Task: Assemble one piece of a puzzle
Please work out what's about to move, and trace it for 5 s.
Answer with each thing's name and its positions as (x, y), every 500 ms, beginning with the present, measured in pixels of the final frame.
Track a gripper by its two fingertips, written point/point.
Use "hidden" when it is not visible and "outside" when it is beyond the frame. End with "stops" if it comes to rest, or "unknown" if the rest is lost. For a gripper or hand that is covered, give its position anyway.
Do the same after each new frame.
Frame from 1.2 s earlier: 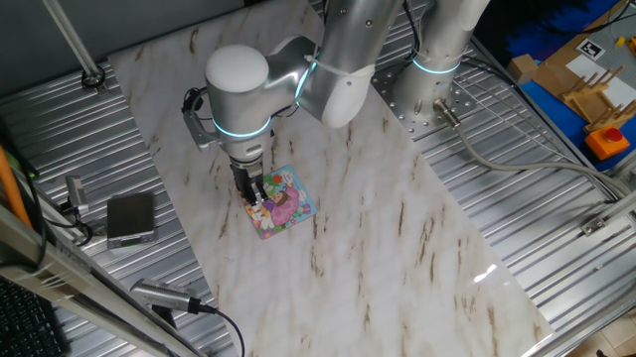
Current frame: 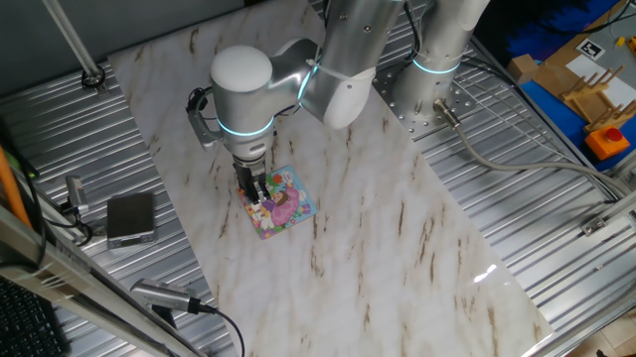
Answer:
gripper: (253, 202)/(253, 202) (253, 202)/(253, 202) (254, 200)/(254, 200) (256, 195)/(256, 195) (256, 196)/(256, 196) (257, 195)/(257, 195) (258, 192)/(258, 192) (261, 189)/(261, 189) stops

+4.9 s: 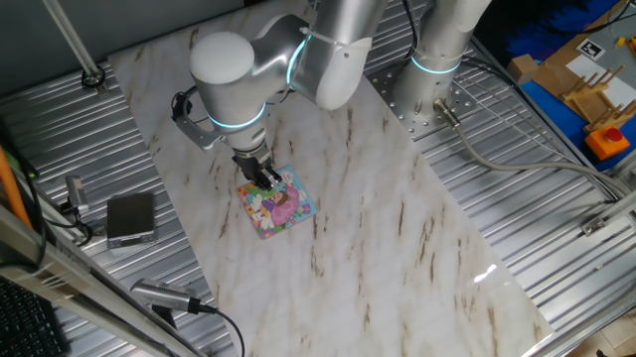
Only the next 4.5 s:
gripper: (263, 189)/(263, 189) (263, 189)/(263, 189) (263, 189)/(263, 189) (263, 188)/(263, 188) (248, 176)/(248, 176) (224, 163)/(224, 163) (215, 158)/(215, 158) (215, 157)/(215, 157) (214, 157)/(214, 157) (207, 141)/(207, 141)

